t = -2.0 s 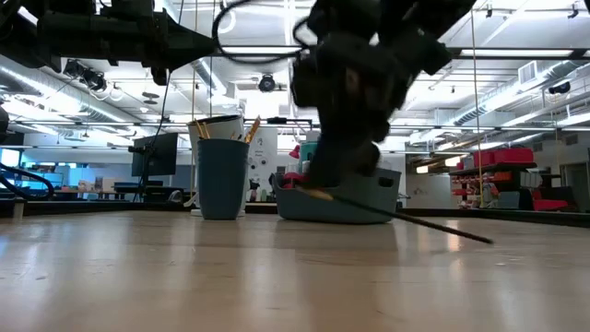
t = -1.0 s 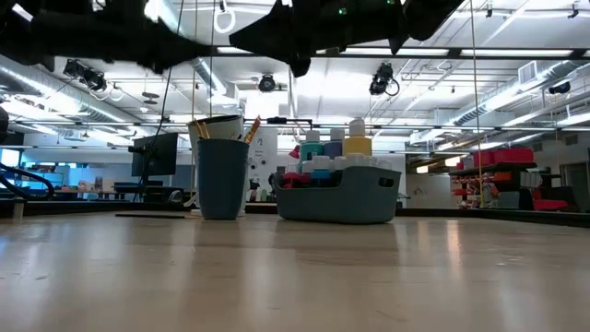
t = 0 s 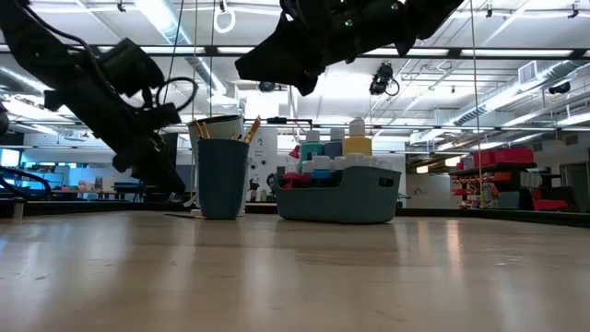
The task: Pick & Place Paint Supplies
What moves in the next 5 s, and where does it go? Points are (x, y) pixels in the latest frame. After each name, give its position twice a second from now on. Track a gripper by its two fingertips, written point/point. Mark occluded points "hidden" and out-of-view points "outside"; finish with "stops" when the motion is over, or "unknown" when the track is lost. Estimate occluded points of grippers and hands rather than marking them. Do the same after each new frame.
thin black paintbrush: (192, 217) (179, 217) (167, 218) (155, 219) (152, 216) (186, 188) (220, 115) (185, 193) (45, 236) (12, 242) (10, 242)
blue cup: (222, 179) (230, 179) (237, 180) (244, 180) stops
robot's left gripper: (182, 187)/(181, 191) (192, 223)/(188, 228) (182, 232)/(181, 232) (176, 238)/(176, 237) (182, 229)/(182, 229) (226, 179)/(226, 178) (243, 103)/(243, 103) (245, 63)/(245, 62) (259, 71)/(260, 69) (227, 51)/(226, 39) (180, 95)/(185, 86)
robot's right gripper: (238, 65)/(240, 73) (246, 84)/(248, 91) (255, 101)/(257, 108) (256, 103)/(258, 109) (256, 103)/(258, 109) (255, 101)/(257, 108) (269, 121)/(270, 126) (268, 120)/(269, 126) (265, 114)/(265, 120) (234, 75)/(229, 88) (227, 59)/(222, 71)

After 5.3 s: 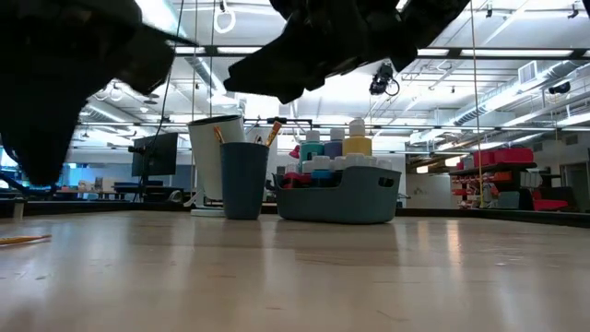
thin black paintbrush: (9, 242) (9, 242) (43, 231) (77, 220) (111, 209) (181, 123) (237, 75) (266, 85) (259, 128) (244, 149) (242, 170)
robot's left gripper: (51, 183)/(58, 178) (25, 205)/(42, 203) outside/(2, 268) (89, 248)/(91, 248) (175, 185)/(175, 185) (220, 123)/(220, 123) (237, 51)/(238, 51) (291, 47)/(291, 47) (281, 106)/(282, 106) (252, 107)/(254, 107) (254, 109)/(261, 110)
robot's right gripper: (232, 69)/(226, 82) (254, 107)/(246, 119) (272, 130)/(262, 140) (278, 133)/(266, 143) (305, 137)/(288, 148) (392, 111)/(372, 126) (364, 99)/(351, 114) (369, 101)/(356, 116) (371, 103)/(358, 118) (371, 103)/(358, 118) (379, 89)/(365, 111)

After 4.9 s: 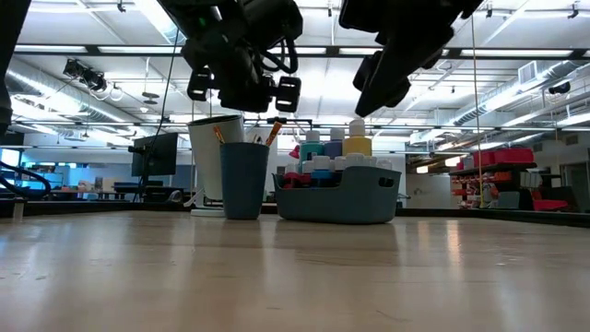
dark-handled paintbrush: hidden hidden hidden hidden hidden hidden hidden hidden (385, 45) (326, 31) (325, 30)
robot's left gripper: (253, 109)/(259, 110) (297, 91)/(303, 91) outside (252, 12)/(254, 11) (252, 12)/(254, 11) (251, 12)/(253, 11) (251, 13)/(253, 11) (259, 12)/(261, 10) (273, 50)/(276, 47) (302, 67)/(309, 44) (310, 77)/(317, 55)
robot's right gripper: (371, 92)/(359, 113) (369, 88)/(356, 107) (575, 84)/(536, 110) outside outside outside outside outside (389, 87)/(389, 87) (329, 58)/(329, 58) (314, 61)/(314, 61)

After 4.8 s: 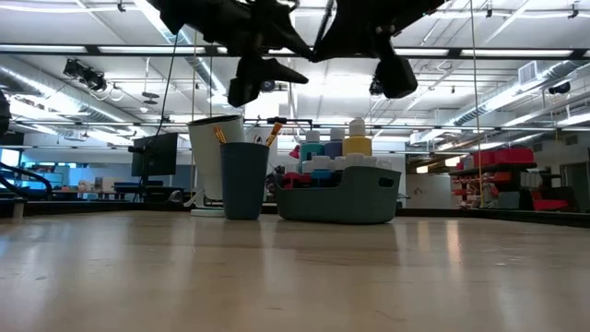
dark-handled paintbrush: (324, 26) (328, 36) (330, 50) (316, 91) (315, 78) (305, 73) (288, 82) (269, 69) (256, 112) (250, 164) (249, 173)
robot's left gripper: (309, 77)/(316, 54) (309, 79)/(317, 58) (317, 73)/(326, 53) (320, 69)/(329, 48) (317, 78)/(325, 60) (315, 82)/(323, 64) (315, 80)/(317, 77) (287, 39)/(288, 38) (269, 85)/(271, 84) (264, 108)/(268, 108) outside
robot's right gripper: (315, 57)/(315, 57) (321, 67)/(321, 67) (330, 74)/(330, 74) (323, 65)/(323, 65) (331, 73)/(331, 73) (322, 61)/(322, 61) (322, 63)/(322, 57) (368, 75)/(369, 69) (371, 105)/(371, 104) (362, 98)/(363, 97) (395, 23)/(394, 26)

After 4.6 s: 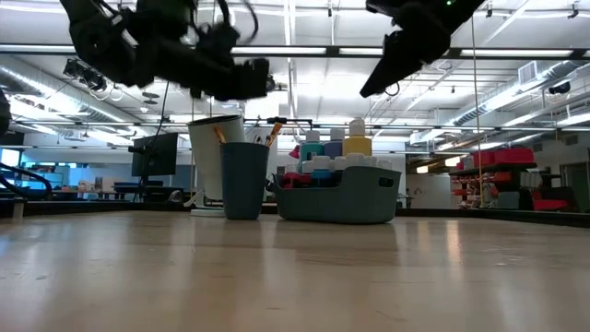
robot's left gripper: (264, 99)/(268, 99) outside outside (175, 29)/(174, 29) (168, 40)/(168, 40) (156, 52)/(155, 51) (164, 95)/(163, 93) stops
robot's right gripper: (362, 96)/(362, 95) (407, 10)/(406, 13) outside (479, 13)/(477, 14) (477, 74)/(475, 75) (470, 93)/(469, 93) stops

